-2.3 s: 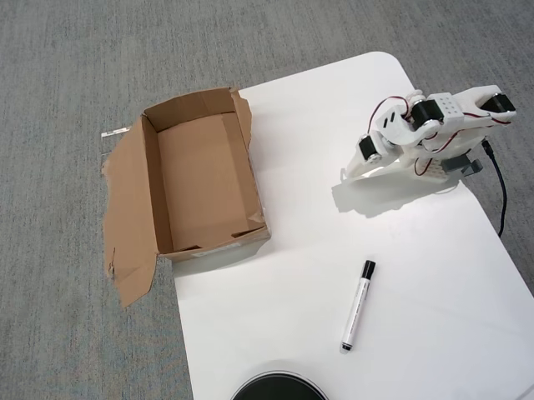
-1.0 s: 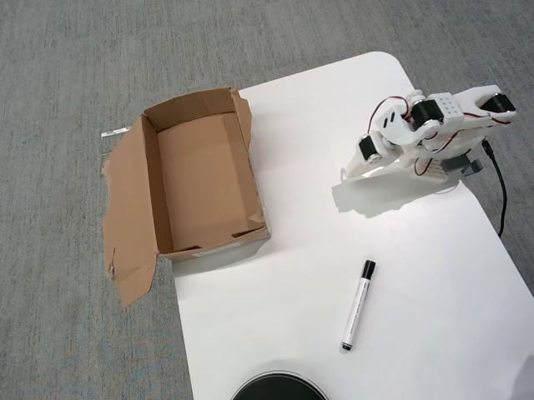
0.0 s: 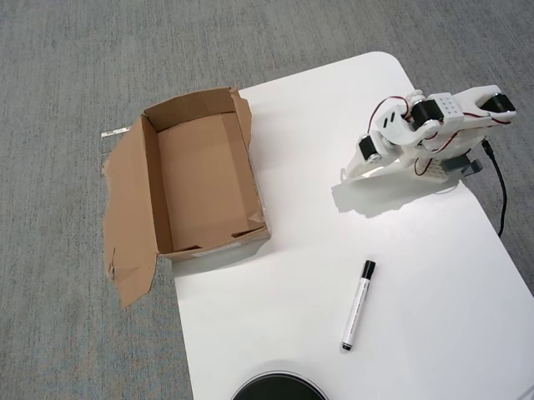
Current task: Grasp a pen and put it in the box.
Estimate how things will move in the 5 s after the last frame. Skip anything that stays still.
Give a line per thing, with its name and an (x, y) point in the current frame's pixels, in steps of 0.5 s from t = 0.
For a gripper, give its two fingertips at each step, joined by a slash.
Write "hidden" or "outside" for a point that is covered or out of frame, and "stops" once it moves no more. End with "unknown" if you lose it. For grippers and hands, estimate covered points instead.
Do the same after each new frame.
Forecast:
gripper: (347, 175)/(346, 175) (345, 173)/(344, 173) (345, 171)/(345, 170) (351, 165)/(349, 163) (355, 176)/(352, 175) (368, 209)/(365, 211) (378, 225)/(369, 235) (373, 248)/(366, 257) (356, 272)/(347, 284) (339, 266)/(327, 278) (354, 255)/(341, 270)

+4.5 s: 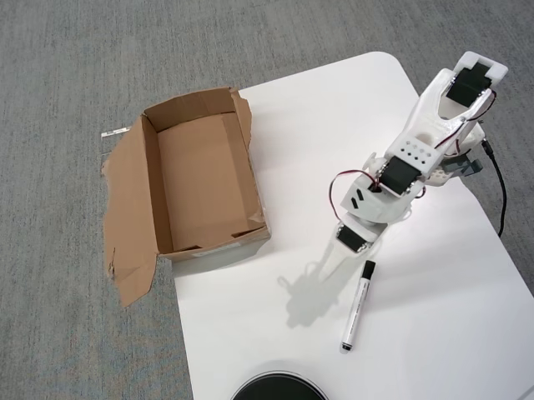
gripper: (339, 266)/(327, 278) (354, 255)/(341, 270) (385, 259)/(377, 277) (391, 262)/(384, 281) (391, 263)/(394, 285) (394, 246)/(405, 266) (390, 264)/(402, 285) (373, 269)/(385, 290) (366, 278)/(377, 298) (367, 285)/(378, 305) (368, 284)/(379, 304)

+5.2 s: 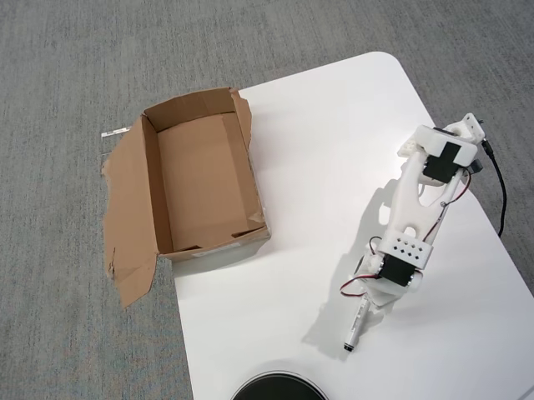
white marker pen with black cap: (365, 306) (355, 296) (354, 282) (337, 263) (320, 244) (282, 193) (249, 163) (226, 151) (207, 144) (204, 156) (201, 168)
gripper: (368, 284)/(379, 303) (368, 284)/(370, 288) (367, 272)/(369, 275) (361, 264)/(362, 268) (337, 241)/(338, 245) (299, 199)/(299, 202) (268, 181)/(268, 183) (239, 163)/(238, 165) (216, 161)/(214, 163) (198, 168)/(196, 169) (204, 183)/(202, 184)

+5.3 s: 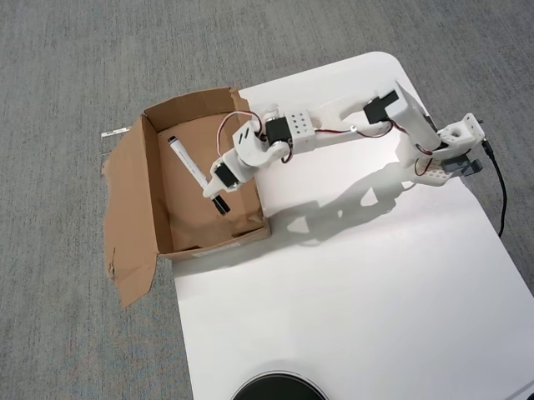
white marker pen with black cap: (199, 175) (208, 186) (209, 191) (211, 206) (219, 201) (224, 198) stops
gripper: (210, 192)/(208, 193) (220, 201)/(218, 203) (220, 202)/(216, 204) (215, 199)/(208, 204) (199, 176)/(190, 177) (238, 112)/(229, 106) (343, 25)/(347, 7) outside (400, 43)/(408, 28) (375, 104)/(374, 94) (359, 140)/(356, 137)

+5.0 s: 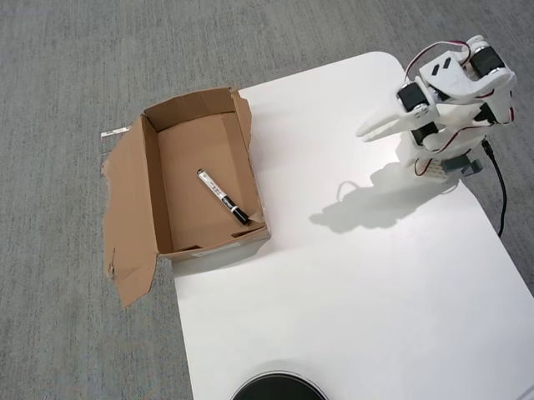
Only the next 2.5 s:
gripper: (359, 140)/(356, 137) (357, 164)/(356, 164) (359, 171)/(359, 170) stops

